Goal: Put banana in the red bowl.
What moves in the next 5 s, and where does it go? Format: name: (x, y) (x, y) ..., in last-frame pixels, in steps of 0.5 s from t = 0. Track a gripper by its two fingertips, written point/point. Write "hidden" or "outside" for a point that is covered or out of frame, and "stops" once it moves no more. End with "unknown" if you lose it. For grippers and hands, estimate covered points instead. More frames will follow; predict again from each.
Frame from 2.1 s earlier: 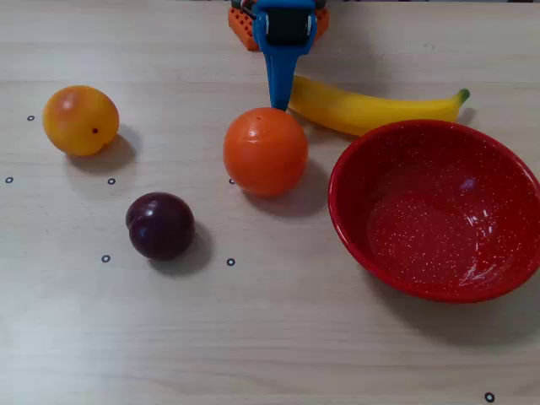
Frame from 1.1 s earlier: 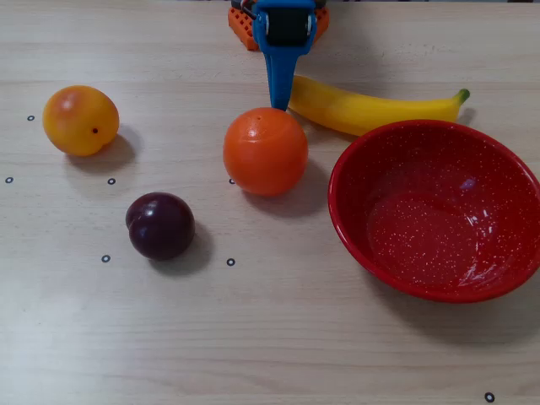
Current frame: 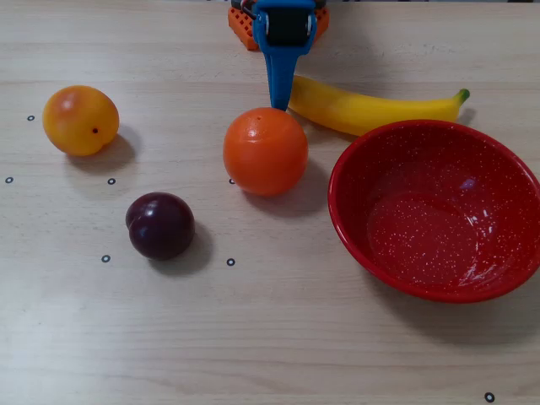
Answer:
blue robot gripper: (279, 110)/(278, 113) (279, 110)/(278, 113) (279, 110)/(278, 113) (279, 110)/(278, 113) (279, 110)/(278, 114) (277, 102)/(276, 105) (278, 71)/(277, 74) (290, 51)/(290, 54) (314, 62)/(318, 66) (339, 74)/(345, 78) (349, 68)/(357, 84)

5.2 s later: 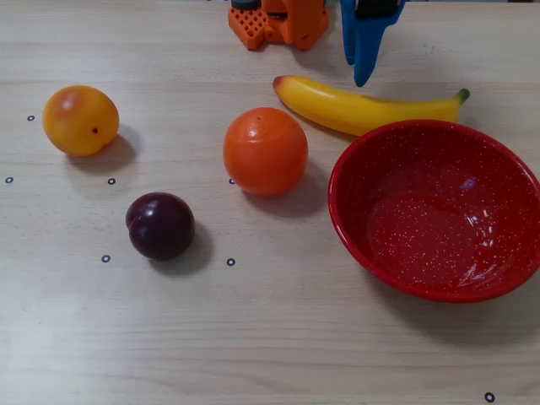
yellow banana: (368, 112) (368, 112) (368, 106) (368, 106) (369, 107) (370, 108) (369, 106) (360, 102) (350, 96) (340, 89) (337, 79)
blue robot gripper: (351, 64)/(359, 85) (355, 75)/(366, 100) (358, 83)/(369, 112) (352, 87)/(363, 125) (347, 92)/(358, 138) (363, 92)/(370, 136) (357, 99)/(359, 141) (359, 100)/(361, 139) (351, 96)/(349, 132) (342, 91)/(337, 126) (340, 82)/(335, 117)

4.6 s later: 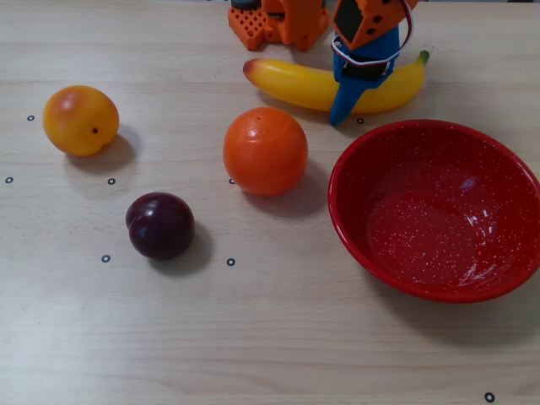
yellow banana: (337, 87) (337, 77) (352, 68) (375, 63) (410, 74) (415, 149) (416, 179) (420, 197) (426, 216) (434, 220) (437, 215)
blue robot gripper: (339, 90)/(333, 124) (340, 78)/(335, 114) (353, 67)/(359, 107) (376, 57)/(398, 99) (416, 63)/(455, 102) (420, 135)/(468, 173) (420, 164)/(469, 203) (421, 179)/(474, 218) (421, 192)/(483, 223) (423, 200)/(492, 223) (425, 199)/(459, 208)

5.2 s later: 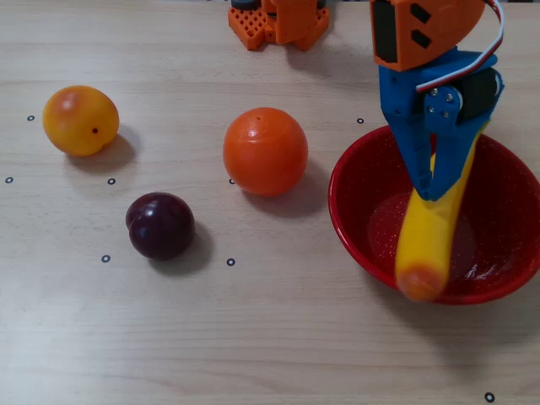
blue robot gripper: (425, 199)/(434, 199) (401, 169)/(408, 169) (365, 147)/(370, 148) (325, 127)/(328, 129) (286, 108)/(286, 111) (278, 106)/(278, 110) (279, 110)/(278, 113) (278, 110)/(277, 113) (275, 109)/(275, 112) stops

